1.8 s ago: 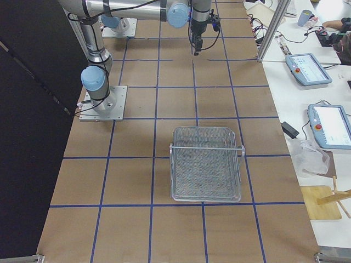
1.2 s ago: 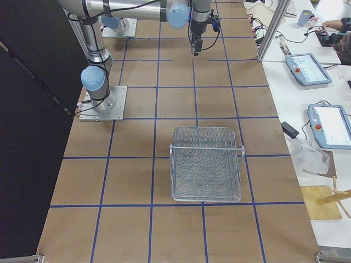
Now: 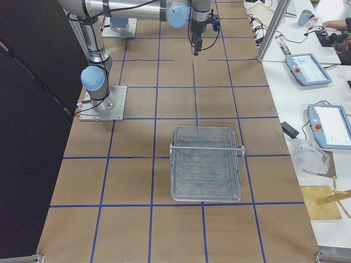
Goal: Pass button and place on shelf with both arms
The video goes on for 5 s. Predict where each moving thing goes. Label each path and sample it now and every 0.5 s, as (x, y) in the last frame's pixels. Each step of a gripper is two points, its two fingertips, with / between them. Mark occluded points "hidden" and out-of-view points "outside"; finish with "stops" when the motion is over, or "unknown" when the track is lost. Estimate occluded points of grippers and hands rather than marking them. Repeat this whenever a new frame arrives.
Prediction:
robot's left gripper: outside/(187, 1) (186, 4)/(188, 9) (186, 7)/(188, 13) (183, 9)/(186, 15) (183, 10)/(186, 15) (183, 11)/(185, 16) (183, 13)/(185, 17) (183, 14)/(184, 16) (185, 12)/(186, 15) (193, 11)/(193, 13) (199, 18)/(196, 20)

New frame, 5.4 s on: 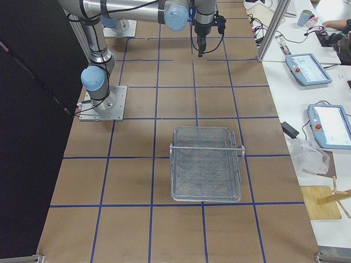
robot's left gripper: (199, 24)/(194, 24) (195, 30)/(189, 30) (193, 33)/(187, 33) (192, 32)/(186, 31) (190, 30)/(184, 30) (189, 29)/(183, 29) stops
robot's right gripper: (199, 44)/(200, 56) (196, 43)/(200, 56) (193, 39)/(203, 50) (191, 39)/(204, 48) (186, 36)/(201, 41) (182, 32)/(197, 34) (176, 23)/(191, 25) stops

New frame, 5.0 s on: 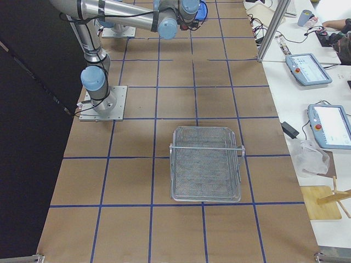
red push button: (186, 27) hidden hidden hidden (195, 56) (200, 95) (201, 131) (201, 137) stops
robot's left gripper: (188, 29)/(181, 28) (188, 28)/(181, 27) (188, 27)/(181, 27) (192, 24)/(177, 23) (187, 16)/(174, 15) (182, 4)/(171, 5) outside outside outside outside outside
robot's right gripper: (176, 25)/(191, 27) (180, 25)/(188, 27) (182, 25)/(187, 26) (182, 27)/(188, 28) (192, 55)/(198, 56) (199, 98)/(206, 99) (197, 135)/(205, 136) (197, 141)/(204, 142) (196, 138)/(204, 140) (194, 137)/(204, 139) (190, 129)/(209, 135)

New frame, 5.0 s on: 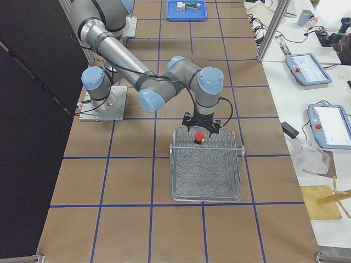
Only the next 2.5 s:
robot's right gripper: (190, 130)/(209, 136) (189, 95)/(207, 102) (184, 48)/(198, 57) (185, 27)/(191, 37) (194, 31)/(195, 42) (196, 36)/(195, 47)

